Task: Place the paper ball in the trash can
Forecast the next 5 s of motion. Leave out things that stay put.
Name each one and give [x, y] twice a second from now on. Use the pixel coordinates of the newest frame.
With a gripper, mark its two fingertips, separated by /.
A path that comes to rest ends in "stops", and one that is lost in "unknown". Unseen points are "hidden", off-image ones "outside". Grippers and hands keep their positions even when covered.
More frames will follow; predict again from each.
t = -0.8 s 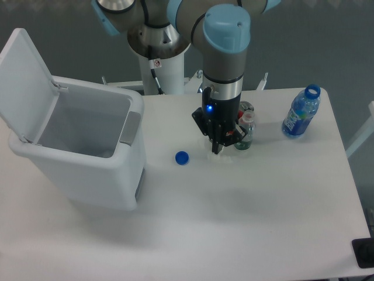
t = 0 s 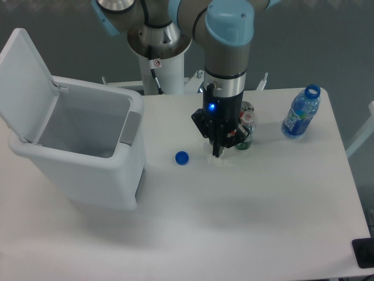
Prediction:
white crumpled paper ball: [217, 157] [217, 160] [196, 143] [176, 125] [139, 113] [104, 107] [92, 119] [102, 157] stops
gripper: [218, 152]/[218, 152] [218, 155]/[218, 155] [212, 145]/[212, 145] [191, 116]/[191, 116] [138, 103]/[138, 103] [99, 97]/[99, 97] [96, 102]/[78, 95] [104, 101]/[70, 87] [151, 115]/[111, 102] [200, 124]/[163, 113] [222, 140]/[190, 126]

